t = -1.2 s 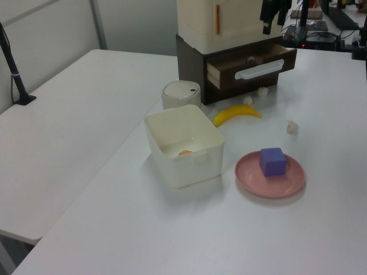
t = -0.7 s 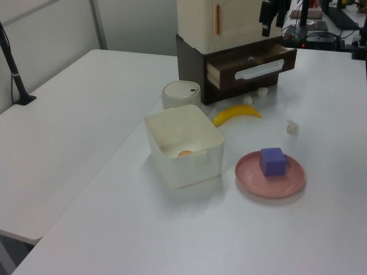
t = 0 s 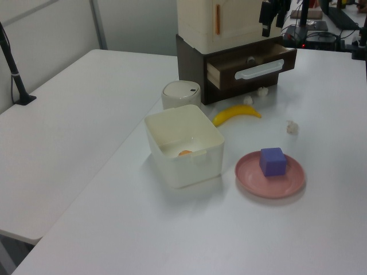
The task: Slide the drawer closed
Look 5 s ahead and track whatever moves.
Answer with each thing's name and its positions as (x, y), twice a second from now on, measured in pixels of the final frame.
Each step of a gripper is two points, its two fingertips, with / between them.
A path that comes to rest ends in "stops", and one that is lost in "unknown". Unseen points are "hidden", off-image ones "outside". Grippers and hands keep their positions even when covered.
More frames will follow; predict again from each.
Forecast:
dark brown drawer with white handle: (251, 64) (251, 64) (251, 64) (251, 64) (251, 64) (251, 64) (251, 64) (246, 61) (241, 57) (238, 55) (237, 54)
gripper: (279, 28)/(266, 36) (279, 28)/(266, 37) (280, 29)/(268, 38) (289, 37)/(278, 46) (282, 51)/(280, 53) (281, 73)/(281, 74) (271, 87)/(271, 87) (262, 81)/(262, 82) (262, 68)/(262, 68) (263, 64)/(263, 64) (267, 68)/(267, 68)

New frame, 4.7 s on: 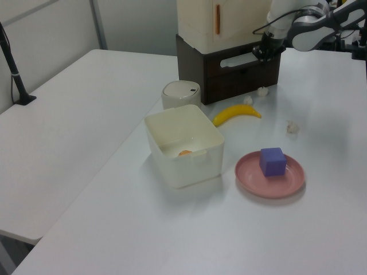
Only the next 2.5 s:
gripper: (263, 64)/(263, 64) (274, 64)/(274, 64) (272, 43)/(272, 43) (274, 30)/(267, 36) (287, 24)/(281, 32) (285, 23)/(278, 31)

